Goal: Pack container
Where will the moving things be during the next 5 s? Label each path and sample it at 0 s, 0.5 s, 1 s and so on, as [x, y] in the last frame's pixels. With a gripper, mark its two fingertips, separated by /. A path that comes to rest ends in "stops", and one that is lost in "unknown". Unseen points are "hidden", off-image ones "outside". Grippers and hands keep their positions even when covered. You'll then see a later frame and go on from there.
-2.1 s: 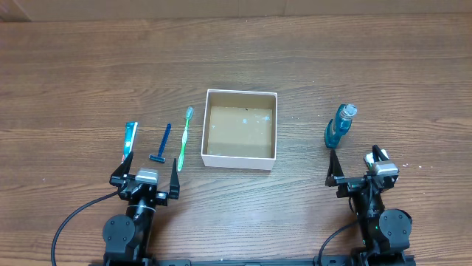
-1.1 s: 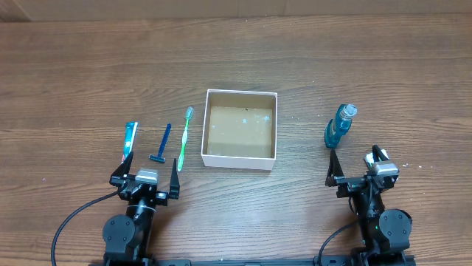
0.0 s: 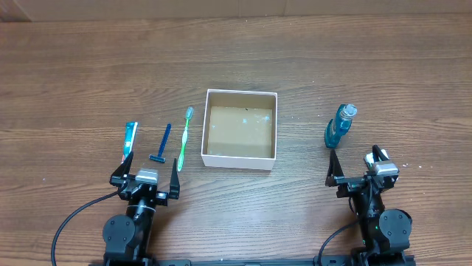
blue mouthwash bottle: [340, 126] [340, 126] [340, 126] [340, 126] [340, 126] [339, 126] [308, 122] [243, 114] [224, 114] [220, 116] [224, 117]
robot's left gripper: [134, 153]/[174, 160] [135, 156]/[174, 161] [123, 140]/[167, 142] [134, 131]/[176, 133] [135, 130]/[176, 132] [135, 130]/[176, 132] [133, 131]/[174, 132] [129, 141]/[170, 135] stops
robot's right gripper: [333, 150]/[372, 147] [336, 152]/[374, 151] [339, 108]/[380, 114] [339, 97]/[376, 108] [329, 118]/[364, 126] [332, 120]/[347, 123] [333, 117]/[346, 119] [237, 105]/[251, 104] [217, 109]/[239, 108] [209, 116]/[236, 110] [211, 115]/[241, 107]

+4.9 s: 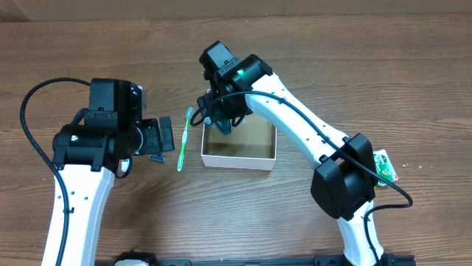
blue mouthwash bottle: [220, 117] [234, 116] [241, 125] [241, 132] stops
green soap packet: [381, 168] [381, 168] [381, 168] [381, 168] [381, 168] [381, 168] [379, 168] [375, 167] [376, 157] [338, 152] [300, 148]
robot's right gripper: [207, 118]/[234, 111] [304, 47]/[352, 55] [358, 58]/[401, 78] [394, 70]/[434, 99] [404, 116]/[439, 145] [378, 144]/[410, 165] [360, 165]/[393, 175] [362, 164]/[383, 169] [368, 153]/[382, 158] [289, 86]/[306, 85] [252, 133]/[267, 131]

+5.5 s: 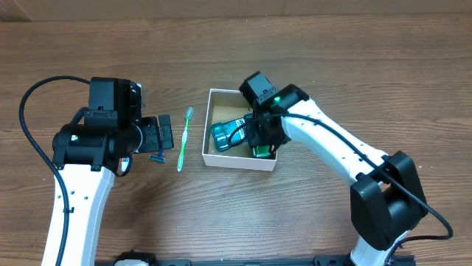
green toothbrush: [184, 139] [184, 139] [184, 139] [184, 139] [184, 139] [190, 97] [212, 103] [238, 125] [249, 133] stops
robot's left gripper: [128, 137]/[169, 131] [128, 136]/[169, 130] [150, 133]/[186, 129] [171, 143]/[203, 143] [182, 140]/[187, 140] [184, 111]/[185, 111] [249, 106]/[250, 106] [231, 124]/[249, 140] [116, 105]/[158, 96] [145, 152]/[177, 144] [159, 148]/[165, 147]
robot's right gripper: [255, 140]/[270, 138] [251, 110]/[281, 107] [386, 77]/[422, 102] [378, 83]/[414, 106] stops

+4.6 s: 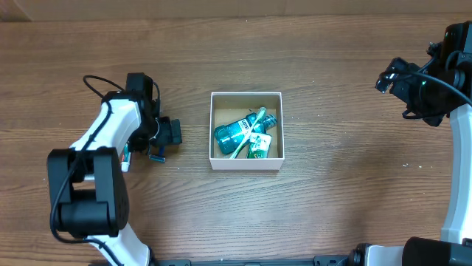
blue razor: [162, 144] hidden hidden hidden [236, 142] stops
robot's left gripper: [147, 147]/[178, 141] [162, 148]/[163, 148] [215, 83]/[216, 83] [242, 126]/[243, 127] [208, 104]/[243, 121] [107, 135]/[144, 120] [110, 157]/[143, 143] [118, 155]/[147, 146] [132, 151]/[134, 151] [181, 88]/[182, 88] [249, 116]/[253, 119]

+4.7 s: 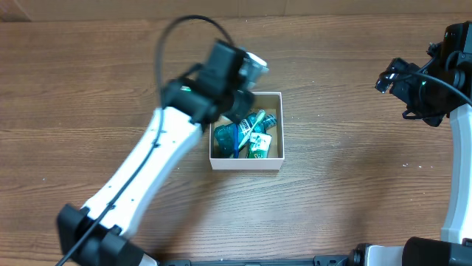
robot's left gripper: [241, 97]/[243, 98] [234, 113]/[262, 133] [153, 88]/[196, 91] [128, 91]/[170, 81] [113, 126]/[159, 119] [115, 177]/[157, 168] [115, 178]/[157, 169] [115, 178]/[157, 169] [115, 178]/[157, 169] [115, 178]/[157, 169] [110, 168]/[150, 159]
robot's right gripper: [378, 83]/[414, 106] [378, 83]/[414, 106] [352, 70]/[390, 86] [321, 49]/[361, 53] [341, 86]/[385, 92] [334, 146]/[374, 153] [337, 121]/[378, 125] [343, 144]/[384, 144] [336, 149]/[375, 148] stops

